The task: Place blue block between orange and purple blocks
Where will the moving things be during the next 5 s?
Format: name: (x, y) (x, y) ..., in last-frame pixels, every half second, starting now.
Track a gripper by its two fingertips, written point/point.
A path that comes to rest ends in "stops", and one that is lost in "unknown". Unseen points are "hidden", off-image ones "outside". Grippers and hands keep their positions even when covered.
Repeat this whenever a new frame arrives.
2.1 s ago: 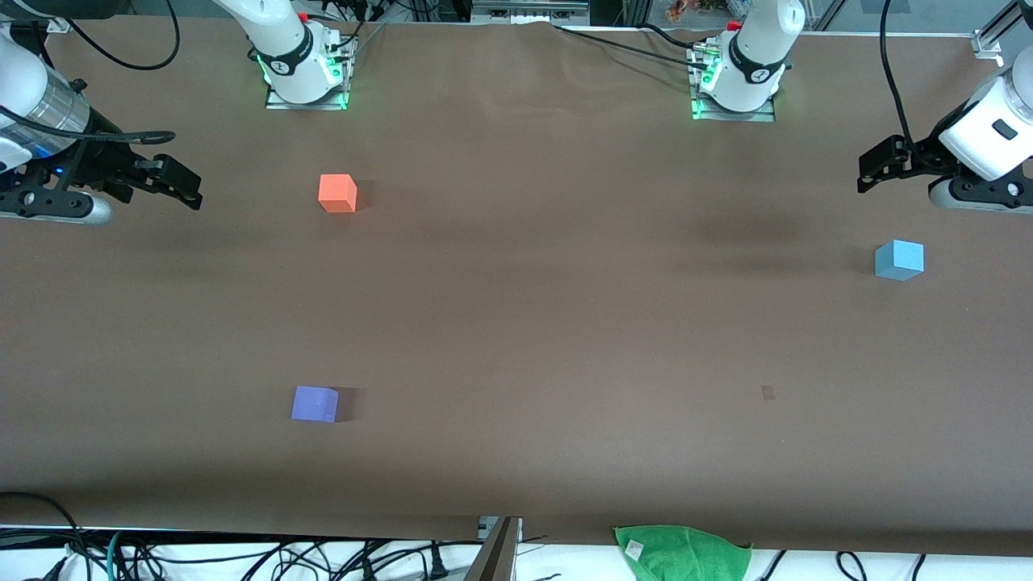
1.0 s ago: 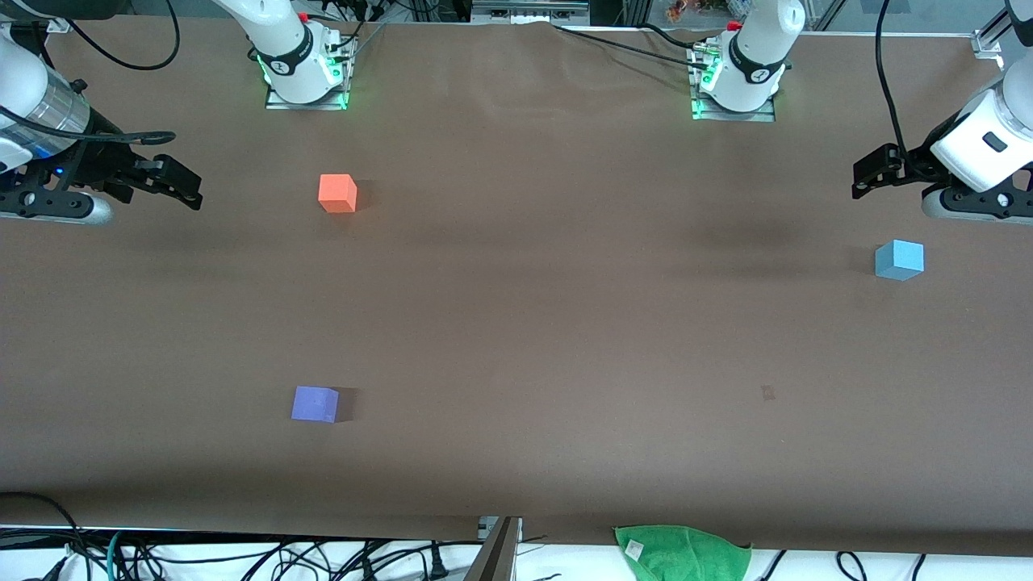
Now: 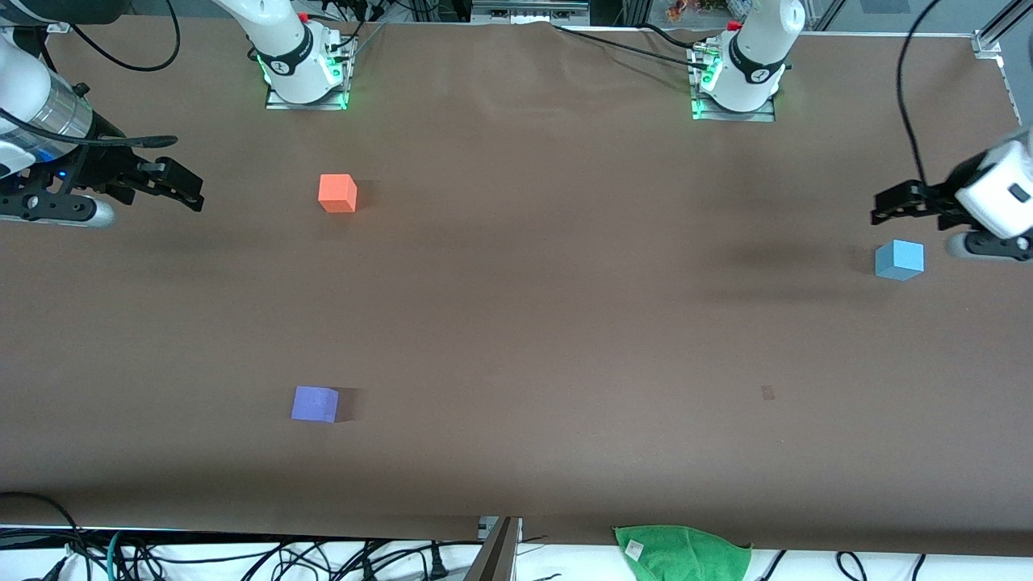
light blue block: (899, 260) (899, 260) (899, 260) (899, 260) (899, 260) (899, 260) (902, 264) (907, 273) (858, 280) (719, 288) (589, 292)
robot's left gripper: (874, 217)/(936, 221) (940, 242)/(997, 246) (915, 253)/(961, 261) (886, 260)/(927, 271) (889, 256)/(929, 267) (883, 252)/(922, 263) (881, 253)/(909, 261) (893, 262)/(916, 270) (864, 272)/(891, 282) (709, 276)/(738, 281) (564, 284)/(590, 289)
robot's right gripper: (135, 199)/(198, 206) (140, 201)/(202, 207) (157, 218)/(218, 222) (160, 217)/(222, 221) (156, 220)/(218, 224) (156, 220)/(218, 224) (156, 220)/(218, 224) (156, 220)/(218, 224) stops

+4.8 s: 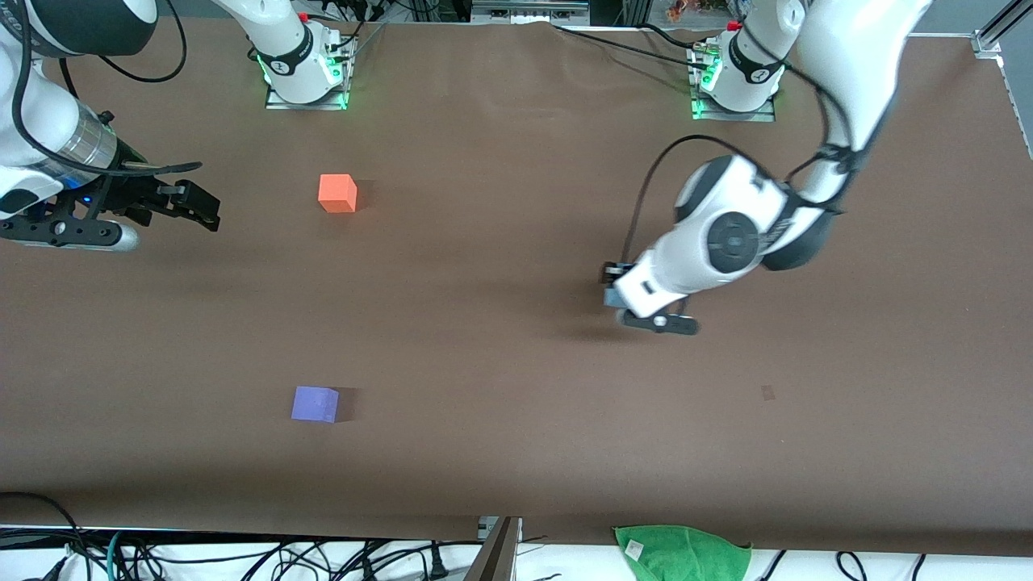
light blue block: (621, 292) (536, 292) hidden (526, 289) (526, 289) (526, 289) (526, 289) (526, 289) (526, 289) (525, 291) (506, 298)
robot's left gripper: (610, 282)/(638, 287) (527, 283)/(552, 287) (511, 287)/(543, 289) (523, 286)/(567, 288) (664, 263)/(717, 274) (760, 233)/(819, 246) (824, 204)/(885, 212) (828, 181)/(890, 187) (840, 190)/(901, 193) stops
robot's right gripper: (152, 220)/(213, 225) (149, 222)/(210, 228) (149, 222)/(210, 228) (154, 222)/(215, 227) (212, 248)/(269, 249) (319, 258)/(372, 254) (471, 267)/(516, 271) (501, 272)/(543, 278) (503, 280)/(545, 283) (505, 286)/(545, 288) (505, 295)/(531, 297)

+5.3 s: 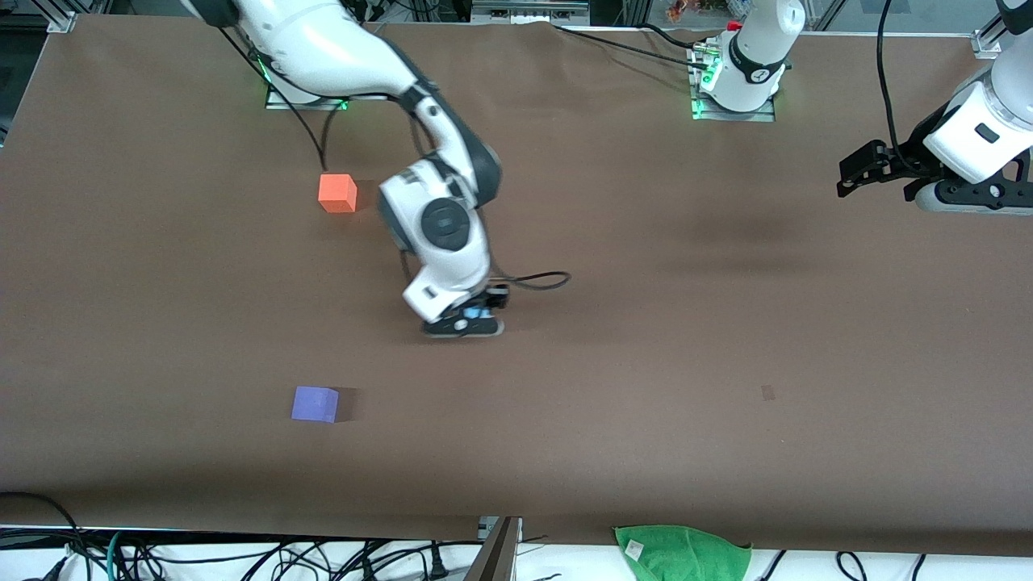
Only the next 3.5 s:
light blue block: (476, 308) (365, 311) (334, 292) stops
robot's right gripper: (458, 310)/(486, 310) (347, 311)/(376, 308) (317, 290)/(343, 288) (315, 291)/(341, 290) (306, 292)/(345, 291) (271, 272)/(318, 270) (189, 213)/(246, 205) (158, 183)/(216, 175)

